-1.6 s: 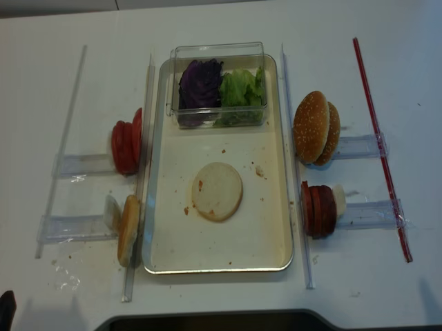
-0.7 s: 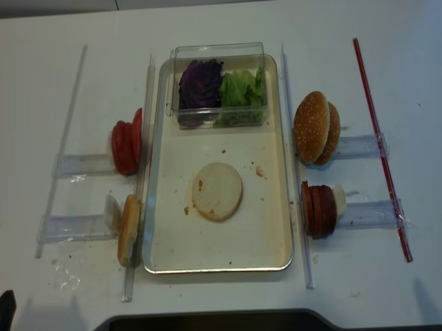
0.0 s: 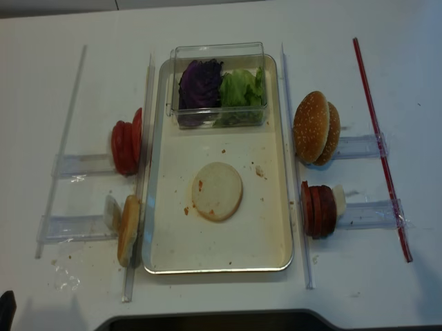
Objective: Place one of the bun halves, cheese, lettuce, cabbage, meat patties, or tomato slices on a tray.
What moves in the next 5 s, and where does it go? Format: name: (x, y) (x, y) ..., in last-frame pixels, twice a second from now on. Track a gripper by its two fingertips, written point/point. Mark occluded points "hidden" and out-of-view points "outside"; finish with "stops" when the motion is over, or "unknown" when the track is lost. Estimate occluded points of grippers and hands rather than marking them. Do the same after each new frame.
left gripper: (7, 292)/(12, 291) (10, 292)/(15, 291) (14, 292)/(19, 290) stops
right gripper: outside outside (367, 68)/(411, 68) (324, 52)/(367, 43) (249, 40)/(289, 17) (230, 67)/(265, 45) (231, 77)/(260, 56) (232, 86)/(256, 67) (233, 95)/(251, 78) (234, 98)/(247, 86) (234, 94)/(245, 87)

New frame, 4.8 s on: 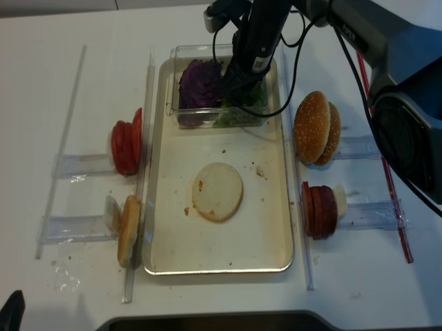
green lettuce leaf: (243, 92) (243, 88) (244, 83) (244, 64) (245, 41) (251, 65) (232, 144) (206, 183) (213, 190) (217, 194) (216, 194)
right gripper: (234, 99)/(245, 90) (234, 87)/(244, 81) (234, 75)/(242, 71) (234, 49)/(242, 46) (236, 21)/(244, 18) (241, 42)/(249, 39) (219, 135)/(226, 131) (190, 185)/(198, 178) (197, 194)/(205, 186) (202, 196)/(210, 188) (204, 195)/(217, 186)

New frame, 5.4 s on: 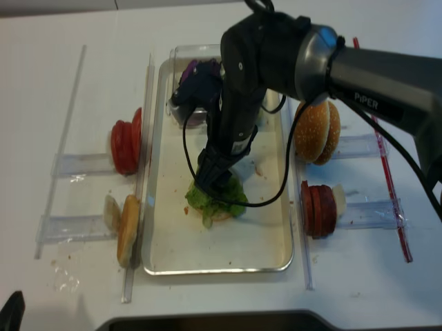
right gripper: (205, 194)/(222, 185) (201, 178)/(218, 172) (197, 162)/(213, 160) (203, 121)/(225, 123) (271, 53)/(303, 44) (357, 26)/(391, 13) outside outside outside outside outside

